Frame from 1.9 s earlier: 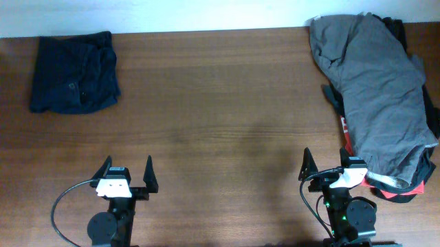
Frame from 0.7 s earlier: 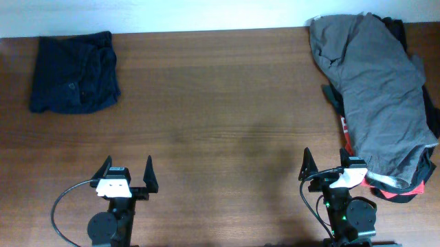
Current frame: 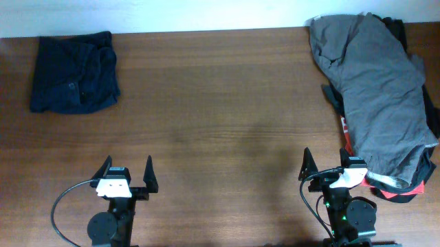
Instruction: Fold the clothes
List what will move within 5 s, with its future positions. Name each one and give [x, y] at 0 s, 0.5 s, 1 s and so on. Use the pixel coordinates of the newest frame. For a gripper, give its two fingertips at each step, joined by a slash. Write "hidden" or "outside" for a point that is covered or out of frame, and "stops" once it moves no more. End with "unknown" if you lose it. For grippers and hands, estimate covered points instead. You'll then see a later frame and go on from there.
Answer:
grey shorts: [377, 93] [377, 93] [377, 93] [377, 93] [377, 93] [377, 93] [377, 93] [377, 93] [377, 93] [377, 93] [371, 83]
robot's left gripper: [111, 157]/[148, 157] [111, 155]/[148, 155] [113, 147]/[151, 150] [120, 92]/[155, 98] [156, 74]/[186, 83] [158, 72]/[187, 83] [169, 77]/[197, 88] [170, 77]/[197, 88] [170, 73]/[197, 86] [171, 72]/[198, 85] [164, 44]/[195, 61]
robot's right gripper: [307, 149]/[341, 149] [312, 143]/[347, 143] [314, 141]/[352, 137] [313, 93]/[354, 90] [304, 64]/[343, 62] [405, 99]/[428, 126] [398, 136]/[413, 161] [398, 135]/[417, 159] [405, 141]/[423, 164] [405, 154]/[405, 154] [377, 96]/[377, 97]

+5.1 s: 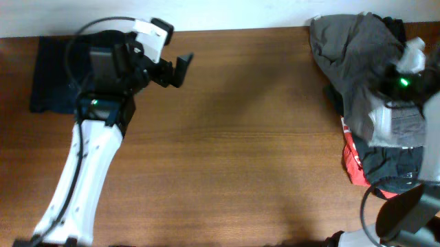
grey shorts: [370, 81] [345, 73] [294, 97] [270, 114] [260, 120] [260, 120] [260, 120] [260, 120] [259, 119] [254, 116] [240, 111]
robot's left gripper: [156, 37]/[189, 55] [107, 41]/[151, 51] [73, 52]/[118, 55] [64, 55]/[109, 57] [110, 42]/[150, 54] [235, 51]/[257, 77] [272, 66]/[286, 91] [276, 80]/[285, 99] [277, 77]/[277, 78] [227, 26]/[228, 26] [133, 26]/[144, 29]
robot's right gripper: [364, 81]/[364, 81] [263, 78]/[263, 78] [200, 115]/[200, 115] [169, 142]/[177, 136] [245, 81]/[262, 81] [325, 73]/[342, 81] [327, 77]/[347, 84] stops

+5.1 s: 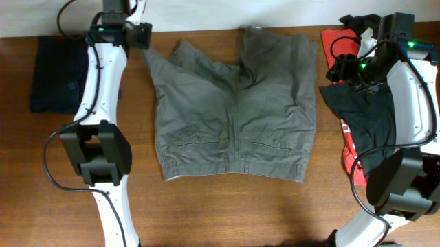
grey shorts: [237, 110] [237, 110] [237, 110] [237, 110] [237, 110] [245, 109] [279, 105] [285, 107] [285, 107] [266, 104] [241, 107]
robot's left gripper: [122, 27]/[147, 34] [134, 51]/[165, 59] [141, 55]/[173, 64] [141, 52]/[173, 61] [145, 59]/[176, 67] [145, 57]/[176, 66] [146, 52]/[177, 61] [161, 90]/[185, 99] [185, 86]/[198, 98] [175, 86]/[175, 86] [145, 103]/[145, 103]
robot's right gripper: [327, 76]/[348, 84] [324, 91]/[346, 99] [298, 115]/[317, 120] [297, 136]/[312, 141] [299, 139]/[310, 141] [307, 142]/[307, 142] [355, 84]/[375, 90] [325, 86]/[348, 89] [314, 84]/[337, 85] [313, 81]/[335, 83] [291, 87]/[313, 86]

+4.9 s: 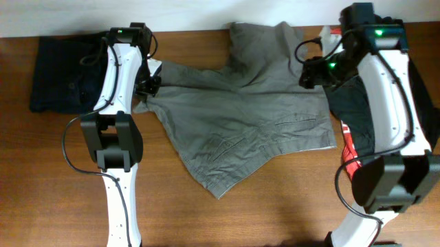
grey shorts: [241, 107] [239, 108] [239, 108] [240, 102] [242, 96] [246, 91] [258, 89] [263, 91] stops
robot's left gripper: [146, 101]/[146, 101] [149, 105]/[149, 105] [134, 90]/[164, 97] [125, 44]/[160, 53] [125, 43]/[160, 52] [136, 46]/[169, 57] [146, 57]/[175, 70] [162, 70]/[186, 86] [129, 60]/[166, 70] [110, 72]/[146, 72] [136, 80]/[163, 93]
robot's right gripper: [298, 84]/[320, 84] [273, 90]/[294, 90] [265, 109]/[289, 107] [260, 122]/[284, 120] [263, 134]/[288, 130] [275, 97]/[299, 97] [306, 97]/[331, 102] [289, 86]/[316, 88] [290, 90]/[327, 88] [278, 131]/[313, 134] [266, 152]/[297, 152]

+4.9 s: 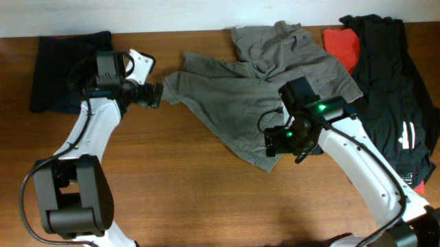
grey shorts: [263, 91] [263, 91] [263, 91] [263, 91] [261, 91] [258, 91] [258, 91] [261, 92] [260, 96] [254, 107] [236, 96]
robot's left gripper: [133, 79]/[161, 90] [146, 91]/[168, 107] [161, 87]/[173, 99] [168, 83]/[168, 83] [154, 65]/[154, 65] [168, 68]/[168, 68] [172, 70]/[172, 70] [170, 72]/[170, 72] [144, 71]/[144, 71] [108, 62]/[108, 62] [68, 57]/[68, 57]
robot's right gripper: [268, 150]/[299, 149] [265, 156]/[295, 154] [264, 156]/[294, 155] [265, 157]/[292, 158] [263, 165]/[285, 170] [250, 161]/[272, 164] [239, 160]/[256, 159] [262, 164]/[263, 164] [317, 149]/[318, 149] [342, 108]/[343, 108] [339, 68]/[339, 68]

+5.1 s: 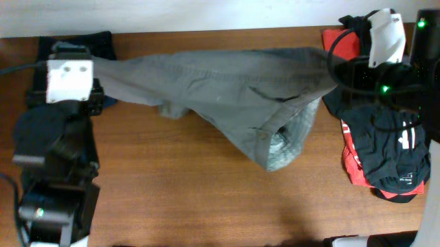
grey shorts: [232, 93] [210, 126] [222, 111] [233, 95] [239, 93] [235, 110] [237, 111] [232, 120] [227, 127] stops
robot's left gripper: [58, 59]/[58, 59] [40, 77]/[40, 77] [77, 12]/[77, 12] [80, 5]/[80, 5] [145, 73]/[145, 73] [158, 117]/[158, 117] [164, 149]/[164, 149] [168, 194]/[179, 195] [162, 122]/[193, 125] [155, 61]/[184, 64] [167, 56]/[193, 59]
robot's right gripper: [335, 72]/[335, 72] [324, 89]/[325, 89] [301, 14]/[301, 14] [315, 9]/[315, 9] [310, 72]/[314, 70] [298, 101]/[300, 100] [288, 88]/[296, 87] [297, 77]/[307, 75] [302, 74]/[316, 73] [300, 74]/[314, 73] [294, 76]/[309, 75]

